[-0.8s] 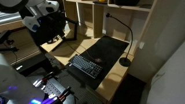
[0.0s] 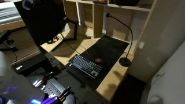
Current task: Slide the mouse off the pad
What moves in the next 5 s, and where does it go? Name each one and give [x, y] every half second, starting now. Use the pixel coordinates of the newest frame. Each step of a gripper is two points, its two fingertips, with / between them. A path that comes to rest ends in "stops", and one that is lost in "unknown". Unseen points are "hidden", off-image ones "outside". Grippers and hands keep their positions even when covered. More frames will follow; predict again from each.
gripper: [69, 21]/[64, 16] [71, 27]/[68, 22] [79, 44]/[78, 37] [81, 44]/[81, 37] [89, 50]/[91, 43] [90, 52]/[93, 45] [93, 56]/[97, 49] [95, 61]/[98, 55] [96, 62]/[99, 56] [97, 61]/[101, 55] [98, 62]/[102, 56]

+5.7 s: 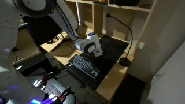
black wired mouse with red light: [100, 61] [102, 62] [104, 64] [108, 67] [114, 76] [111, 78] [109, 84] [111, 87] [110, 85] [109, 84] [108, 83]
gripper: [99, 65]/[103, 59] [100, 64]/[103, 60] [101, 63]/[105, 60] [107, 68]/[112, 65] [112, 76]/[118, 74] [108, 77]/[115, 76] [106, 83]/[114, 82] [108, 87]/[115, 86] [106, 83]/[114, 82] [104, 82]/[113, 81] [102, 84]/[112, 82]

